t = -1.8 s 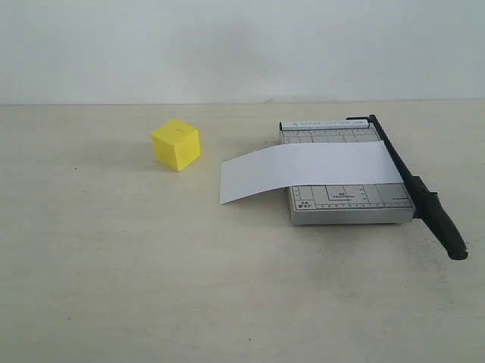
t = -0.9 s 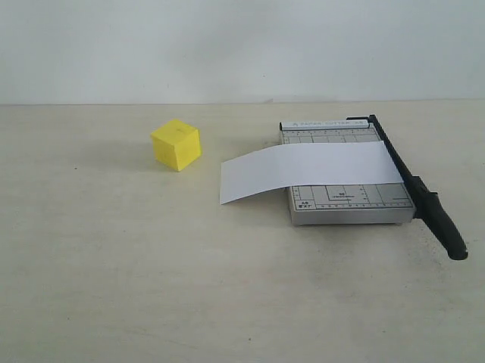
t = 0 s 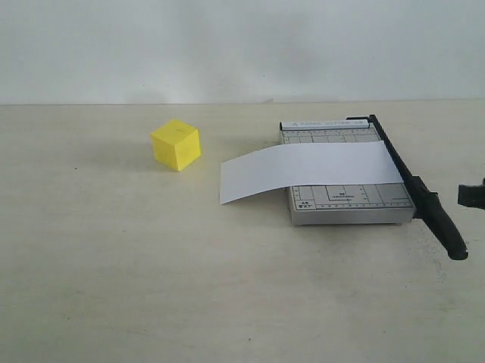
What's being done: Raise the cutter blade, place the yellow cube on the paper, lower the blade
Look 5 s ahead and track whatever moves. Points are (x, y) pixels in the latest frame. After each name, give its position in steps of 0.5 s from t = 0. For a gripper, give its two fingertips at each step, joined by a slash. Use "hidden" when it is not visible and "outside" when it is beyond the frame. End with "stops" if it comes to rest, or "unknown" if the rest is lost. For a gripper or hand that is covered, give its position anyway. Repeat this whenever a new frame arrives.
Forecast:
black cutter blade with handle: (424, 197) (424, 197) (424, 197) (424, 197) (424, 197) (430, 172) (433, 153) (433, 148) (433, 142) stops
robot's right gripper: (483, 186)/outside (408, 190)/(455, 178) (407, 179)/(453, 184) (428, 214)/(480, 216) (422, 244)/(441, 244) (429, 222)/(445, 222) (447, 152)/(465, 152) (433, 160)/(478, 156) outside outside outside

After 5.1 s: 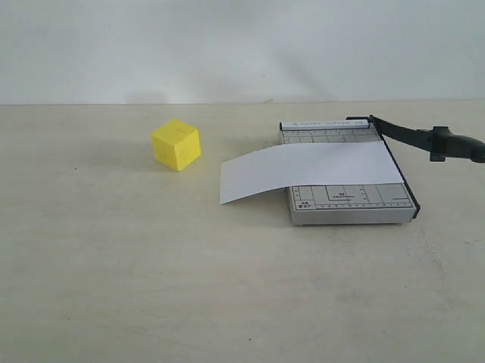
white paper strip: (308, 167) (308, 167) (308, 167) (308, 167) (311, 169) (319, 175) (324, 177) (324, 176) (325, 174) (340, 174) (348, 175)
robot's left gripper: outside outside (253, 86)/(256, 87) (332, 139)/(334, 139) (332, 179)/(334, 180) (350, 185)/(352, 186) (352, 193)/(354, 194) (346, 128)/(348, 128) (314, 169)/(316, 169) (331, 171)/(334, 172) (340, 162)/(342, 163)
robot's right gripper: outside outside (471, 277)/(472, 277) (465, 270)/(465, 270) stops

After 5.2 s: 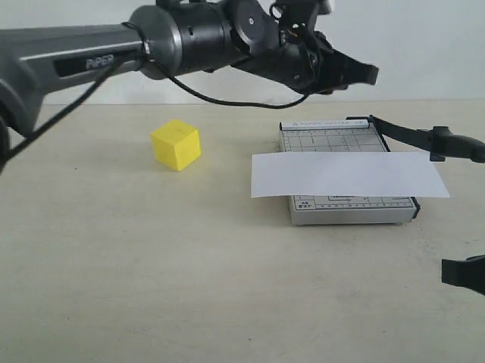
yellow cube: (176, 144) (176, 144) (176, 144) (176, 144) (176, 144) (180, 143) (179, 141) (179, 139) (181, 137) (187, 139) (181, 130)
robot's left gripper: (347, 86)/(349, 86) (189, 97)/(192, 98) (106, 116)/(144, 124) (164, 134)/(220, 157) (144, 110)/(195, 133) (158, 138)/(202, 162) (164, 134)/(200, 157) (153, 123)/(187, 147) (163, 111)/(194, 136) (178, 128)/(200, 154) (168, 130)/(191, 146)

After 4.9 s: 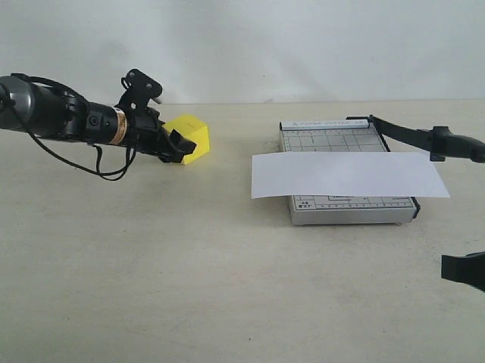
yellow cube: (186, 139) (202, 104) (269, 94) (317, 99) (337, 128) (356, 157) stops
robot's left gripper: (173, 133)/(195, 149) (172, 71)/(198, 82) (291, 89)/(317, 106) (299, 96)/(330, 95) (346, 134)/(373, 152) (342, 148)/(367, 168) (337, 138)/(371, 166) (291, 26)/(317, 27) (182, 111)/(185, 111) outside outside
robot's right gripper: (464, 265)/(464, 265) (464, 265)/(464, 265) (463, 246)/(463, 246) (463, 246)/(463, 246) (463, 247)/(463, 247) (463, 249)/(463, 249) (463, 249)/(463, 249) (463, 252)/(463, 252) (464, 269)/(464, 269) stops

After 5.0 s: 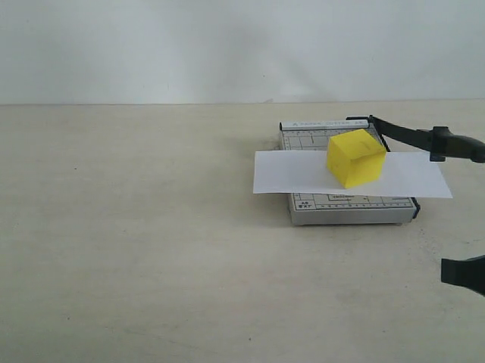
black cutter blade with handle: (433, 141) (433, 141) (433, 141) (433, 141) (433, 141) (433, 141) (431, 155) (426, 188) (424, 197) stops
robot's right gripper: (464, 270)/(464, 270) (463, 246)/(463, 246) (472, 207)/(473, 207) outside (453, 131)/outside (445, 153)/(465, 149) (438, 188)/(457, 185) (430, 237)/(448, 235) (425, 254)/(442, 252) (423, 256)/(440, 255) (443, 286)/outside

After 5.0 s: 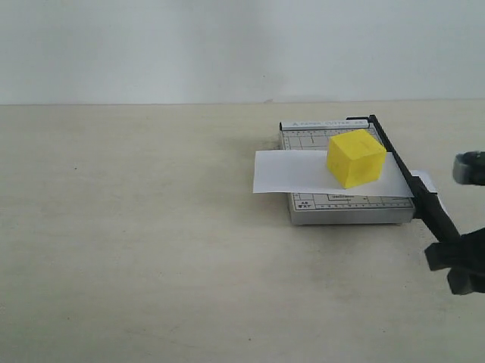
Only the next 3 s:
robot's right gripper: (443, 286)/outside outside outside outside outside outside outside

